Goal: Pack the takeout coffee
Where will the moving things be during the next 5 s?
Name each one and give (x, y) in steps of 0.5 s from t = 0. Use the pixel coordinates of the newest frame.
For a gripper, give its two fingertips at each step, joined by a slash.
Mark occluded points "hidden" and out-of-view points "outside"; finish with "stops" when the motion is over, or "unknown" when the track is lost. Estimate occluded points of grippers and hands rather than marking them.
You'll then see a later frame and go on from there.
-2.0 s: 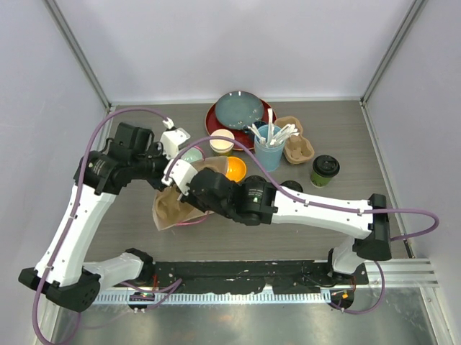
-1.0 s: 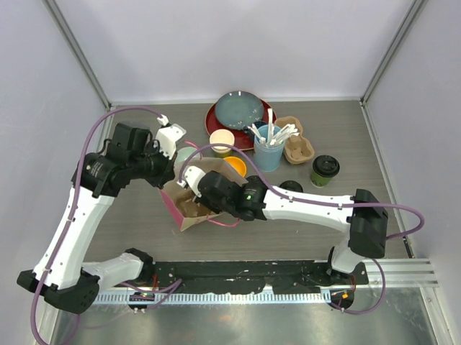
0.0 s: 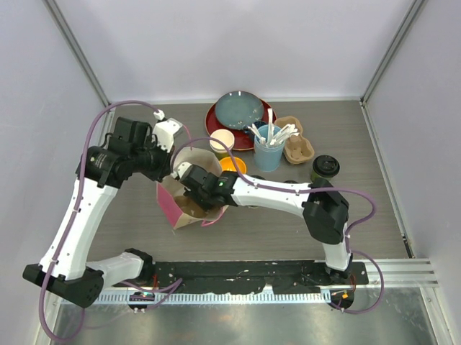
paper bag with pink handles: (192, 189) (190, 192) (189, 195) (190, 195) (192, 195) (193, 201) (193, 205) stops
robot's left gripper: (172, 171)/(172, 171) (170, 175)/(170, 175) (167, 176)/(168, 176) (166, 175)/(167, 175) (171, 178)/(171, 178) (174, 180)/(174, 180) (171, 186)/(171, 186) (171, 187)/(171, 187) (171, 188)/(171, 188) (172, 190)/(172, 190) (173, 191)/(173, 191)
robot's right gripper: (204, 201)/(204, 201) (203, 207)/(203, 207) (203, 212)/(203, 212) (199, 215)/(208, 205) (189, 203)/(201, 189) (187, 195)/(200, 180) (180, 176)/(195, 161) (193, 163)/(209, 148) (227, 152)/(249, 138) (265, 170)/(276, 166) (263, 177)/(271, 173)

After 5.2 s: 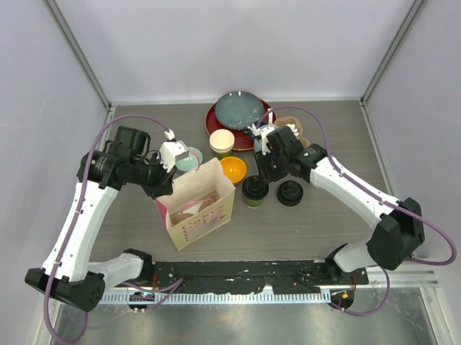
paper bag with pink handles: (196, 204) (195, 204) (195, 204) (196, 204) (198, 206) (200, 208) (202, 210) (203, 212) stops
brown pulp cup carrier: (197, 210) (197, 210) (197, 210) (197, 210) (199, 211) (201, 213) (202, 215) (204, 217) stops
green coffee cup with black lid: (254, 190) (254, 190) (254, 192) (255, 191) (259, 154) (233, 171) (214, 188) (212, 200) (219, 205) stops
robot's right gripper: (261, 179)/(268, 175) (261, 182)/(266, 179) (262, 182)/(264, 181) (263, 182)/(265, 181) (272, 142)/(274, 141) (227, 157)/(229, 155) (216, 174)/(217, 172) (210, 185)/(210, 183) (220, 199)/(219, 197) (216, 202)/(216, 200) (215, 206)/(214, 205)

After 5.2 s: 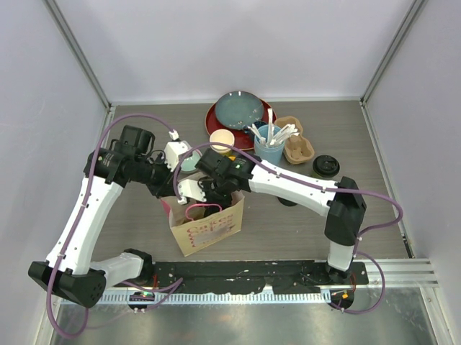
robot's right gripper: (214, 206)/(214, 205) (214, 206)/(213, 203) (214, 210)/(212, 196) (211, 209)/(207, 190) (209, 204)/(206, 182) (205, 192)/(205, 168) (206, 183)/(210, 160) (263, 118)/(285, 104) (344, 136)/(364, 140) (337, 156)/(346, 158) (335, 161)/(342, 162)

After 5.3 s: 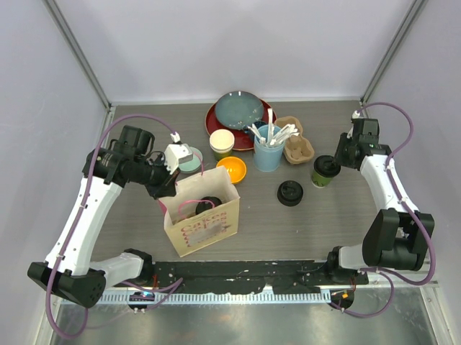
paper bag with pink handles: (200, 211) (200, 211) (202, 209) (206, 206) (205, 206) (206, 208) (208, 209) (209, 211) (212, 213) (215, 215) (217, 218)
green coffee cup with black lid: (209, 211) (209, 211) (211, 209) (214, 206) (213, 204) (214, 204) (215, 205) (217, 205) (220, 207) (224, 209) (226, 211)
green coffee cup with black lid: (326, 170) (323, 169) (324, 160) (325, 144) (300, 124) (267, 142) (230, 171) (199, 197) (201, 204) (203, 210) (204, 216)
robot's left gripper: (176, 193)/(176, 193) (176, 193)/(176, 193) (179, 191)/(179, 192) (182, 189)/(184, 193) (170, 173)/(180, 187) (162, 176)/(172, 185) (170, 189)/(170, 190) (176, 191)/(176, 192) (180, 191)/(180, 191) stops
robot's right gripper: (335, 161)/(341, 163) (334, 164)/(336, 164) (334, 159)/(335, 159) (340, 141)/(341, 141) (322, 118)/(324, 118) (247, 137)/(248, 136) (224, 158)/(225, 157) (200, 183)/(201, 181) (195, 194)/(194, 192) (197, 207)/(196, 206) (197, 217)/(197, 216)

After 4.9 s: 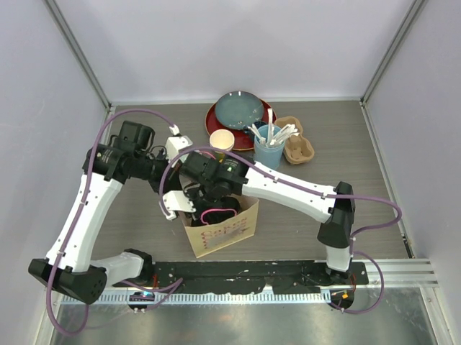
robot's left gripper: (182, 189)/(182, 189) (180, 191)/(180, 191) (178, 191)/(178, 191) (180, 192)/(180, 192) (180, 192)/(180, 192) (180, 192)/(180, 192) (180, 191)/(180, 191) (179, 190)/(179, 190) (178, 189)/(180, 191) (168, 169)/(179, 181) (156, 159)/(171, 170)
robot's right gripper: (201, 214)/(200, 213) (199, 216)/(198, 215) (201, 214)/(198, 209) (197, 218)/(190, 203) (192, 203)/(189, 181) (199, 185)/(203, 161) (245, 121)/(267, 107) (301, 109)/(324, 107) (294, 118)/(305, 116) (273, 132)/(283, 127) (266, 129)/(275, 124)

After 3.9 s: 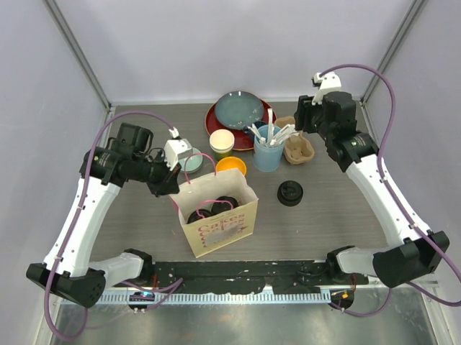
white wrapped straw: (270, 134) (270, 134) (270, 134) (270, 134) (270, 134) (268, 130) (276, 111) (267, 128) (243, 172) (224, 181) (220, 185)
robot's left gripper: (179, 190)/(180, 191) (171, 174)/(180, 185) (156, 160)/(171, 170) (156, 158)/(172, 169) (158, 158)/(172, 169) (159, 160)/(173, 171) (159, 161)/(173, 172) (155, 161)/(170, 172) (154, 164)/(169, 175) stops
robot's right gripper: (296, 115)/(311, 113) (274, 135)/(284, 130) (266, 130)/(276, 125) (267, 122)/(271, 120) (269, 123)/(269, 123) (268, 120)/(268, 120) (281, 95)/(281, 95) (296, 100)/(296, 100) (265, 159)/(265, 159) (232, 156)/(232, 156) (224, 161)/(225, 159)

